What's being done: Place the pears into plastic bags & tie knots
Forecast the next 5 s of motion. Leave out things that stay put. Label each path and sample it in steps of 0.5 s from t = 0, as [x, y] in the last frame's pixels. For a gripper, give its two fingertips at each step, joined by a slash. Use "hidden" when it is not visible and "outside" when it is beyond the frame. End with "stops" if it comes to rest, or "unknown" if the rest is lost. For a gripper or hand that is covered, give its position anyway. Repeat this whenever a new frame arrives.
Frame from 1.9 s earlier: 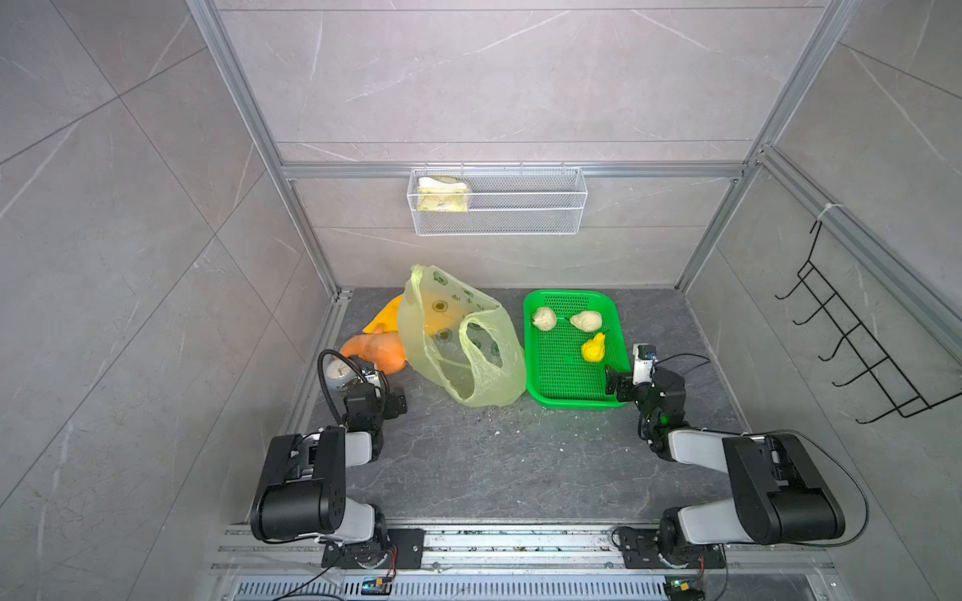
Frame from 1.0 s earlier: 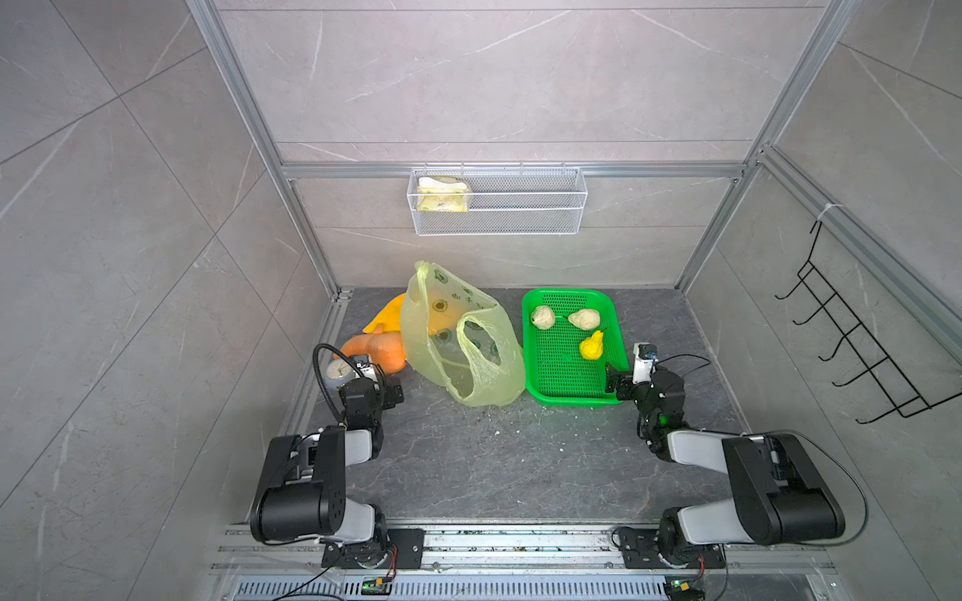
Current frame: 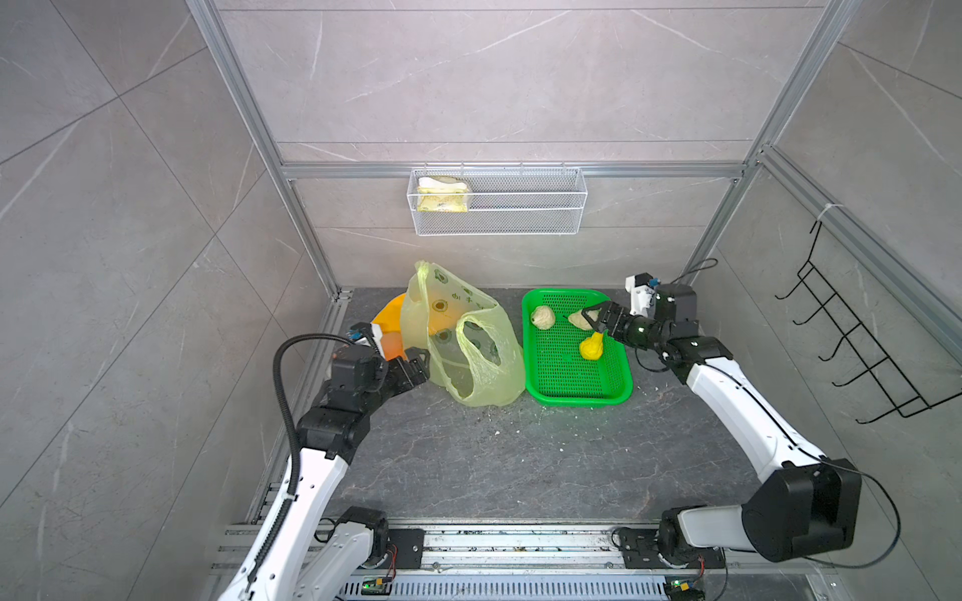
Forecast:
yellow pear: [592, 347] [592, 348] [591, 348] [584, 340] [567, 317] [550, 294] [454, 317] [468, 357] [468, 376] stops
robot's left gripper: [393, 369]/[427, 354] [415, 363]/[444, 352] [435, 358]/[436, 358] [445, 361]/[446, 361] [450, 365]/[451, 365] stops
robot's right gripper: [582, 312]/[605, 323] [559, 326]/[590, 329] [574, 338]/[609, 342] [576, 345]/[608, 352] [577, 344]/[594, 347] [545, 298]/[561, 298] [441, 323]/[455, 318] [455, 325]/[485, 315] [530, 290]/[562, 296] [526, 305]/[554, 310] [530, 320]/[558, 326]

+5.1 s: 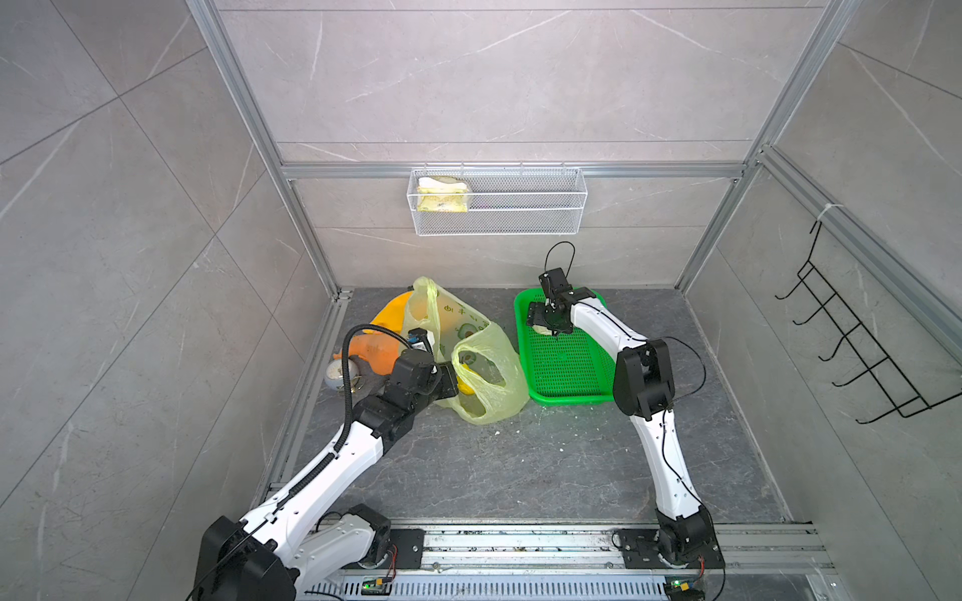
cream pear: [541, 325] [540, 325] [538, 326] [518, 285] [457, 316] [485, 341] [477, 359] stops
cream pear: hidden hidden hidden [574, 317] hidden [574, 317] [574, 317] [570, 317] [570, 320] [554, 315] [513, 300]
robot's right gripper: [530, 319]/[557, 324] [526, 317]/[552, 321] [528, 325]/[549, 328] [517, 281]/[539, 284] [446, 315]/[468, 310] [504, 289]/[535, 289] [553, 309]/[583, 317] [564, 303]/[592, 315] [564, 320]/[583, 328] [566, 308]/[574, 311] [487, 351]/[496, 349]

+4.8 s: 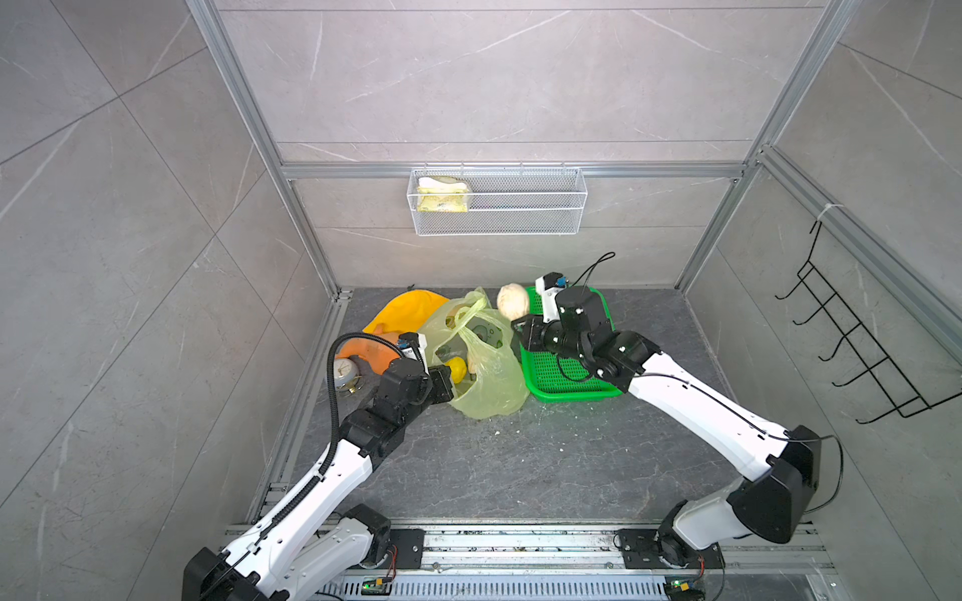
translucent yellow-green plastic bag: [476, 356] [476, 356] [475, 356] [475, 356] [478, 357] [484, 359] [490, 361] [492, 370] stops
yellow pear: [455, 368] [455, 366] [455, 363] [454, 359] [455, 364] [457, 378] [458, 391] [462, 402] [466, 409] stops
cream pear: [476, 361] hidden hidden [478, 364] [480, 367] [485, 374] [490, 382] [493, 388] stops
cream pear: [513, 300] hidden hidden hidden hidden hidden [508, 395] [508, 405] stops
robot's left gripper: [448, 370]/[448, 370] [447, 368]/[448, 368] [446, 367]/[446, 367] [445, 369]/[446, 369] [446, 369]/[447, 369] [448, 370]/[448, 370] [419, 371]/[450, 372] [442, 321]/[480, 342] [482, 329]/[492, 335] [462, 323]/[490, 339] [476, 312]/[497, 328]
robot's right gripper: [513, 324]/[522, 324] [462, 377]/[472, 373] [457, 360]/[485, 352] [477, 337]/[510, 326] [465, 315]/[498, 306] [472, 310]/[473, 309] [470, 293]/[470, 293] [473, 309]/[474, 308] [467, 308]/[468, 307] [459, 308]/[460, 308] [458, 310]/[458, 309]

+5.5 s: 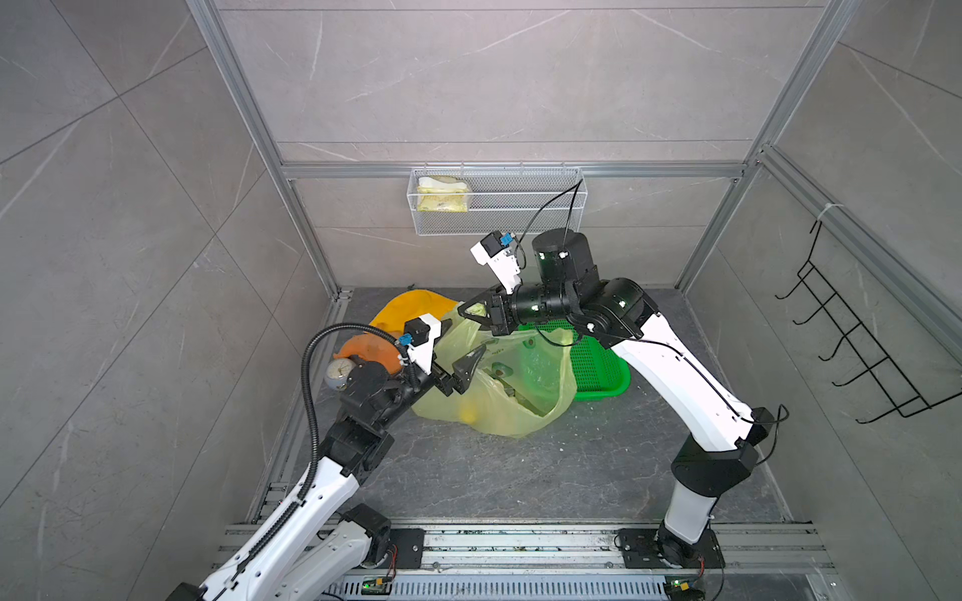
yellow pear: [469, 412] [468, 414] [470, 416] [471, 412] [471, 409] [470, 410] [469, 412] [474, 416] [481, 428] stops
cream pear: [495, 392] [491, 393] [491, 395] [495, 399] [496, 400] [495, 400] [495, 400] [495, 404] stops
cream pear: [510, 410] [508, 410] [509, 412] [510, 417] [509, 419] [508, 419] [507, 419] [511, 421] [521, 431] stops
robot's left gripper: [453, 322]/[484, 346] [452, 312]/[486, 339] [457, 307]/[490, 335] [484, 327]/[490, 332] [478, 319]/[499, 330] [488, 315]/[488, 315] [475, 332]/[475, 332] [470, 341]/[471, 342] [473, 345]/[473, 345] [455, 336]/[456, 337] [459, 339]/[460, 339]
robot's right gripper: [459, 311]/[460, 311] [459, 314]/[460, 314] [461, 319]/[461, 319] [465, 311]/[465, 311] [459, 309]/[459, 308] [455, 312]/[460, 309] [548, 344]/[580, 334] [546, 327]/[547, 327] [487, 347]/[507, 339] [557, 381]/[587, 354] [540, 369]/[569, 351]

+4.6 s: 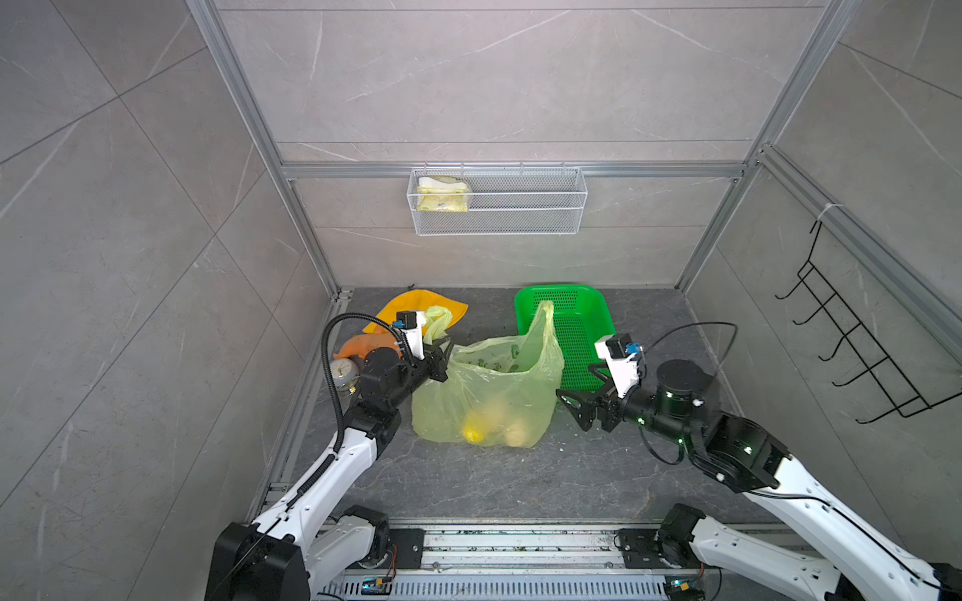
translucent yellow-green plastic bag: [489, 388] [486, 386] [486, 386] [486, 387] [484, 388] [483, 388] [486, 382] [475, 397] [480, 409] stops
robot's left gripper: [455, 337]/[455, 337] [461, 341]/[462, 341] [465, 345]/[465, 345] [460, 345]/[460, 345] [465, 348]/[465, 348] [474, 348]/[475, 349] [466, 342]/[466, 342] [487, 349]/[487, 349] [496, 373]/[500, 375] [486, 377]/[504, 390] [478, 368]/[498, 382]
robot's right gripper: [556, 391]/[587, 366] [526, 360]/[550, 343] [508, 348]/[508, 347] [524, 358]/[533, 347] [518, 348]/[533, 334] [503, 336]/[513, 328] [517, 333]/[518, 333] [495, 368]/[495, 367] stops

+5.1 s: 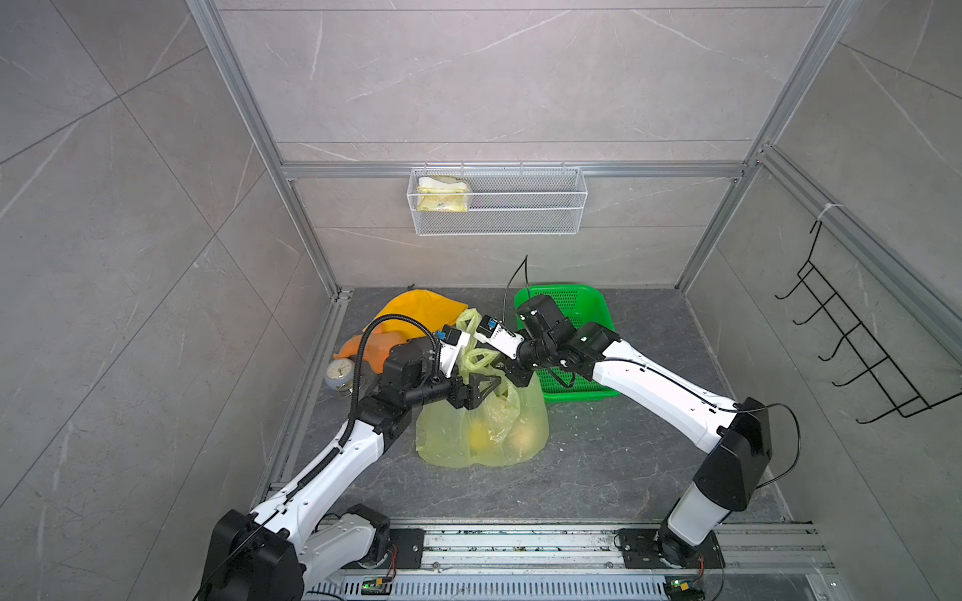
robot's left gripper: [479, 367]/[499, 381] [485, 361]/[497, 369] [489, 360]/[489, 360] [491, 366]/[492, 367] [485, 359]/[486, 359] [492, 369]/[493, 369] [481, 371]/[481, 371] [475, 348]/[476, 349] [481, 350]/[481, 350] stops
robot's right gripper: [493, 365]/[493, 364] [487, 369]/[487, 369] [495, 372]/[506, 351] [462, 326]/[476, 309] [489, 336]/[490, 336] [498, 385]/[498, 384] [493, 379]/[494, 378] [500, 383]/[521, 370] [473, 351]/[495, 325] [486, 350]/[504, 328] [492, 335]/[493, 333]

